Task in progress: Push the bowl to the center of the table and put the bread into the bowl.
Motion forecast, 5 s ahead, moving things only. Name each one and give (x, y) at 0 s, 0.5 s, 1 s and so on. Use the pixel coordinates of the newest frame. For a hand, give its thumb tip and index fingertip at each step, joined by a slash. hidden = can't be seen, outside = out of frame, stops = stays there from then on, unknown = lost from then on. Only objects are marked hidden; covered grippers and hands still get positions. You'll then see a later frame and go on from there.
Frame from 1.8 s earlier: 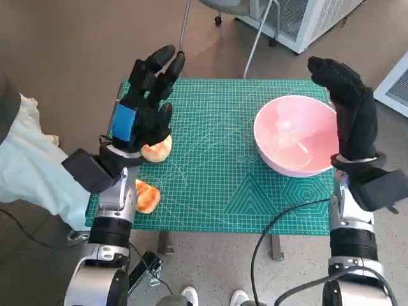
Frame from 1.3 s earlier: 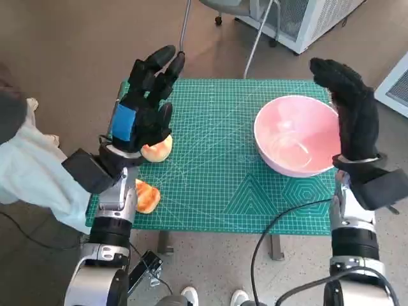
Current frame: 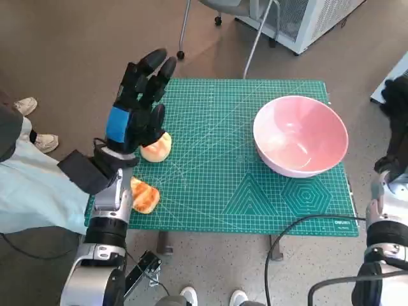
pink bowl: (300, 136) (300, 136) (297, 136) (282, 135) (266, 136) (254, 136) (236, 139) (225, 142) (220, 143) stops
gray wheeled chair: (228, 6) (228, 6) (228, 6) (228, 6) (228, 6) (228, 6) (228, 6) (228, 6) (227, 7) (219, 9) (202, 14)
left robot hand: (161, 105)/(164, 50) (154, 108)/(156, 55) (148, 114)/(148, 60) (138, 120)/(137, 65) (133, 121)/(130, 64) (129, 119)/(124, 63) (128, 120)/(123, 64) (129, 122)/(123, 67) (131, 122)/(125, 67) (130, 122)/(124, 68) (123, 127)/(119, 73)
right robot hand: (407, 86)/(392, 80) (404, 98)/(381, 94) (386, 97)/(357, 99) (368, 97)/(340, 99) (347, 95)/(321, 98) (331, 93)/(305, 97) (309, 94)/(285, 98) (298, 96)/(273, 100) (294, 95)/(269, 99) (312, 78)/(280, 76) (340, 69)/(288, 53)

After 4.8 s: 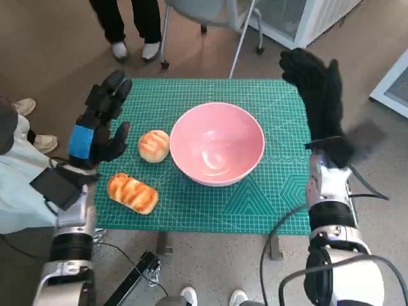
long striped bread roll: (135, 193) (135, 193) (135, 193) (135, 193) (135, 193) (135, 193) (136, 190) (142, 177) (149, 163) (163, 136) (198, 101)
gray wheeled chair: (209, 12) (193, 18) (172, 24) (162, 28) (159, 29) (168, 28) (177, 26) (188, 25) (199, 23) (207, 22) (209, 21)
left robot hand: (127, 122)/(121, 71) (117, 135)/(115, 77) (127, 183)/(150, 129) (125, 196)/(155, 146) (126, 203)/(157, 155) (126, 204)/(155, 164) (127, 202)/(154, 168) (128, 188)/(159, 154) (130, 173)/(164, 141) (140, 146)/(176, 111) (177, 112)/(211, 75)
right robot hand: (334, 60)/(293, 50) (350, 82)/(280, 58) (346, 88)/(275, 62) (350, 88)/(279, 62) (349, 89)/(279, 64) stops

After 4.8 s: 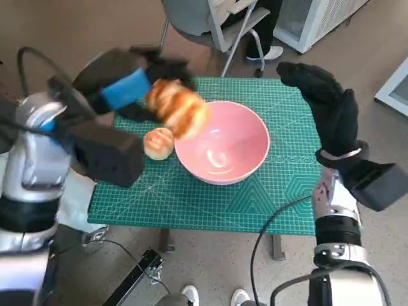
long striped bread roll: (177, 107) (229, 92) (233, 115) (224, 136) (215, 147) stops
gray wheeled chair: (209, 22) (208, 20) (211, 16) (215, 15) (215, 15) (210, 16) (203, 16) (196, 17) (192, 18) (191, 20) (182, 24)
left robot hand: (155, 119)/(190, 80) (210, 102)/(243, 67) (216, 120)/(246, 93) (213, 135)/(243, 108) (205, 131)/(237, 89) (187, 118)/(218, 61) (161, 124)/(190, 67) (135, 129)/(162, 73) (141, 145)/(164, 98) (145, 154)/(167, 113) (150, 158)/(170, 127)
right robot hand: (349, 89)/(279, 66) (351, 90)/(280, 65) (357, 95)/(286, 67) (362, 98)/(291, 68) (362, 98)/(291, 67) (360, 97)/(290, 67) (359, 97)/(288, 68) (357, 97)/(287, 69) (357, 97)/(286, 69) (362, 99)/(291, 70) (366, 101)/(294, 70)

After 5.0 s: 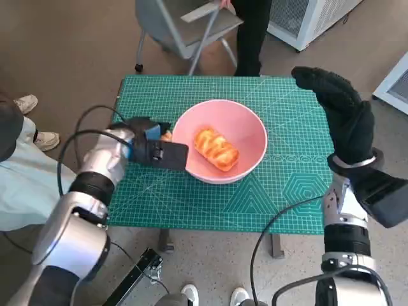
round bread bun: (157, 144) (157, 144) (148, 137) (142, 95) (183, 78) (210, 101) (210, 129) (207, 139) (205, 149) (203, 155) (203, 155)
gray wheeled chair: (182, 24) (180, 24) (178, 24) (179, 25) (178, 25) (178, 27) (178, 29) (178, 31) (178, 33) stops
left robot hand: (150, 158)/(170, 127) (150, 158)/(171, 130) (141, 151)/(161, 124) (133, 111)/(154, 77) (169, 95)/(197, 59) (195, 115)/(228, 83) (196, 141)/(232, 113) (195, 122)/(218, 75) (195, 104)/(204, 37) (193, 94)/(189, 16) (186, 97)/(172, 19)
right robot hand: (366, 101)/(294, 70) (368, 104)/(295, 72) (369, 105)/(295, 73) (367, 104)/(294, 73) (363, 104)/(290, 74) (364, 103)/(291, 73) (368, 103)/(294, 73) (374, 99)/(298, 67) (380, 94)/(303, 60) (384, 88)/(306, 53) (386, 79)/(306, 44)
human hand: (221, 3)/(222, 8) (206, 2)/(204, 7) (205, 2)/(201, 7) (245, 1)/(241, 6) (313, 1)/(310, 5) outside outside outside outside outside outside

